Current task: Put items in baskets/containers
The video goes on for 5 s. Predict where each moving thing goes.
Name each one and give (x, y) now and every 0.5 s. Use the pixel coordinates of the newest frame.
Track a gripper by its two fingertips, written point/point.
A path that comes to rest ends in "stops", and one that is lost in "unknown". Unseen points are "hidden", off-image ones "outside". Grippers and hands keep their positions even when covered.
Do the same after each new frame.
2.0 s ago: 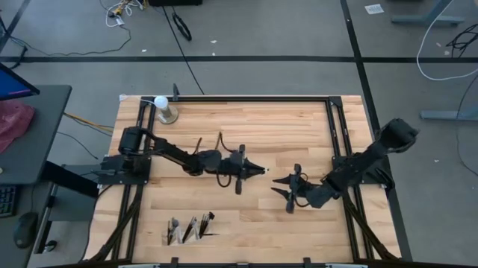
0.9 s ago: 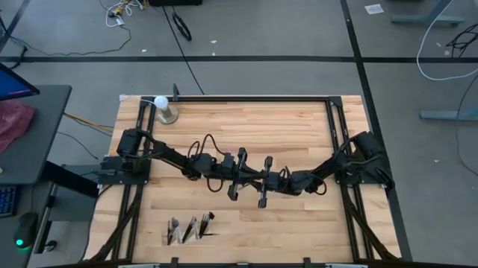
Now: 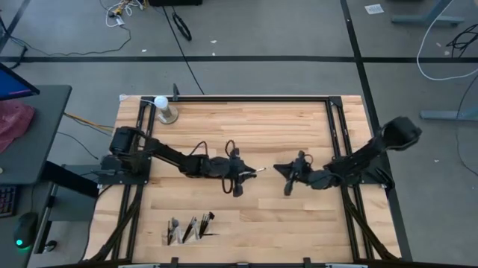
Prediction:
thin makeup brush: (252, 172) (252, 172) (251, 171) (251, 170) (256, 174) (262, 179) (262, 180) (262, 181) (261, 180) stops
robot's right gripper: (273, 166)/(273, 166) (276, 166)/(276, 166) (275, 169)/(275, 169) (276, 183)/(277, 180) (267, 184)/(269, 174) (267, 184)/(267, 178) (267, 181)/(267, 180) (265, 183)/(266, 178) (263, 182)/(264, 182) (265, 177)/(266, 176) (262, 177)/(262, 176)

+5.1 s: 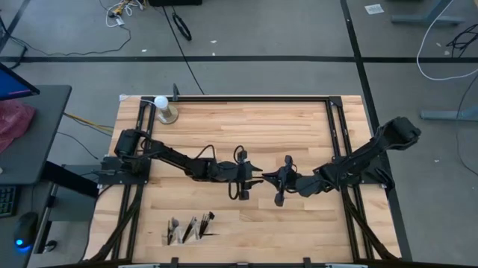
thin makeup brush: (261, 177) (261, 177) (263, 178) (264, 178) (266, 168) (267, 165) (265, 169) (265, 171) (265, 175) (265, 178) (266, 180)
robot's left gripper: (262, 171)/(263, 180) (263, 173)/(263, 177) (264, 176)/(264, 177) (266, 178)/(266, 179) (270, 168)/(270, 169) (271, 161)/(271, 162) (270, 170)/(270, 171) (270, 171)/(270, 172) (272, 172)/(270, 177) (269, 170)/(269, 173) (268, 176)/(268, 176)
robot's right gripper: (262, 177)/(262, 176) (261, 176)/(262, 176) (265, 180)/(267, 173) (283, 186)/(286, 176) (287, 185)/(289, 177) (281, 184)/(283, 175) (261, 185)/(264, 175) (259, 176)/(260, 173) (262, 174)/(262, 174) (263, 178)/(263, 178) (263, 184)/(265, 179)

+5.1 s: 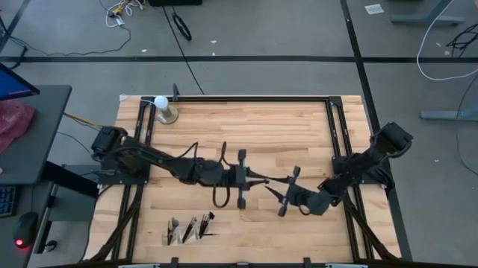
thin makeup brush: (266, 180) (235, 199) (204, 218) (179, 232) (176, 229) (174, 229) stops
robot's left gripper: (269, 179)/(269, 180) (246, 206)/(246, 207) (203, 227)/(203, 228) (181, 227)/(181, 227) (181, 221)/(181, 222) (177, 223)/(178, 226) (175, 215)/(179, 224) (188, 195)/(189, 198) (211, 181)/(211, 182) (217, 159)/(217, 159) (205, 157)/(205, 157)
robot's right gripper: (265, 186)/(268, 178) (269, 186)/(273, 177) (269, 185)/(273, 177) (266, 183)/(269, 175) (266, 184)/(269, 175) (266, 184)/(269, 175) (265, 185)/(268, 177) (258, 192)/(259, 183) (256, 191)/(256, 182) (267, 170)/(267, 168) (302, 155)/(302, 155)

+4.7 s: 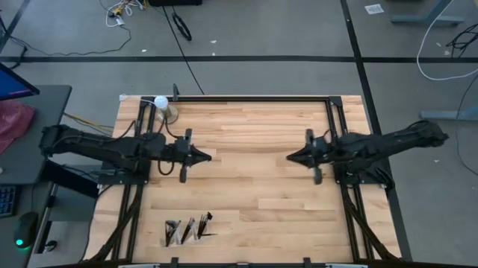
robot's left gripper: (212, 158)/(212, 158) (204, 158)/(204, 158) (203, 159)/(203, 159) (203, 159)/(203, 159) (203, 159)/(203, 159) (203, 159)/(203, 159) (198, 158)/(198, 158) (191, 156)/(191, 156) (186, 162)/(186, 162) stops
robot's right gripper: (285, 158)/(285, 157) (309, 155)/(309, 155) (311, 156)/(311, 156) (302, 155)/(302, 155) (298, 148)/(298, 148) stops

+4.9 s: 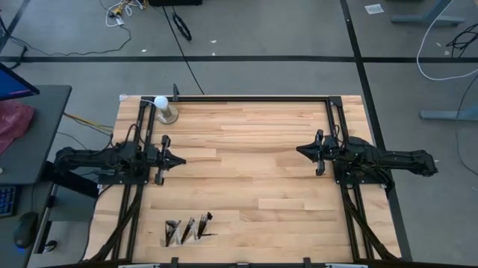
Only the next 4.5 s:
robot's right gripper: (297, 149)/(297, 148) (297, 150)/(297, 148) (300, 149)/(300, 148) (300, 162)/(300, 161) stops

